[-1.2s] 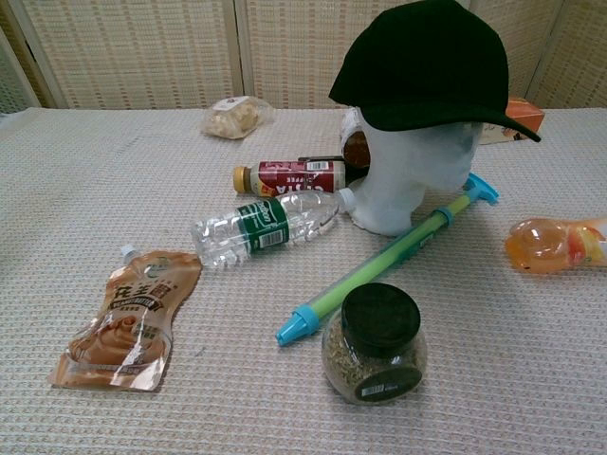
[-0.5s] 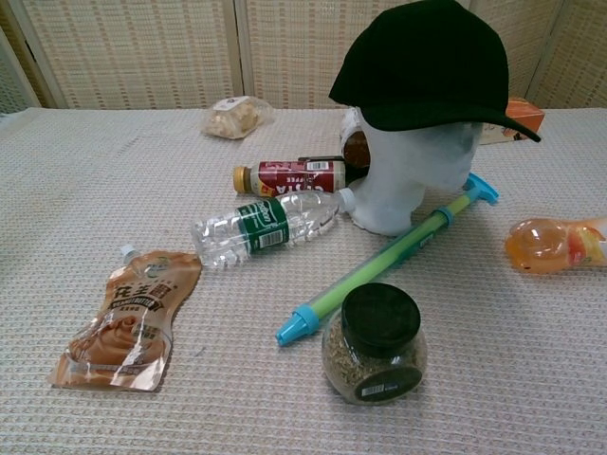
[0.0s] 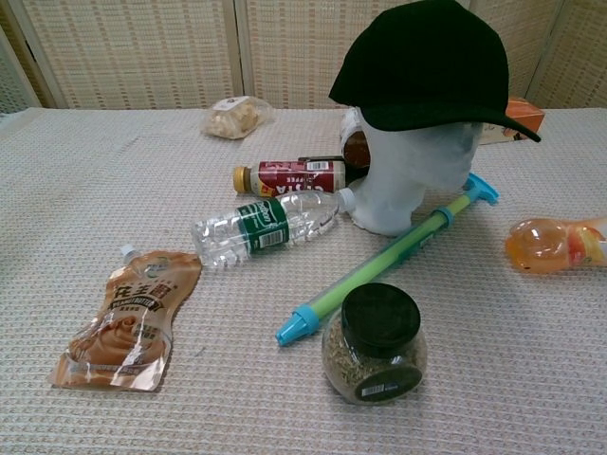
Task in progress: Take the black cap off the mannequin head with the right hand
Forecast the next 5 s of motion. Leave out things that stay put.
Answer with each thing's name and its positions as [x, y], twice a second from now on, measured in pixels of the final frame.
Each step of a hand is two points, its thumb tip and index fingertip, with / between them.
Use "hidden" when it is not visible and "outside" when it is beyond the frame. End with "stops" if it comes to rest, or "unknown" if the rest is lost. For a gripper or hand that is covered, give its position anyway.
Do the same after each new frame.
black baseball cap: [429, 68] [429, 68] [428, 67] [434, 55] [446, 38] [444, 31] [491, 31] [564, 73] [570, 129] [568, 149] [569, 155]
black five-fingered robot hand: outside [535, 151]/[531, 96] [503, 140]/[498, 103] outside outside outside outside outside [603, 125]/[592, 99] [604, 136]/[583, 101] outside

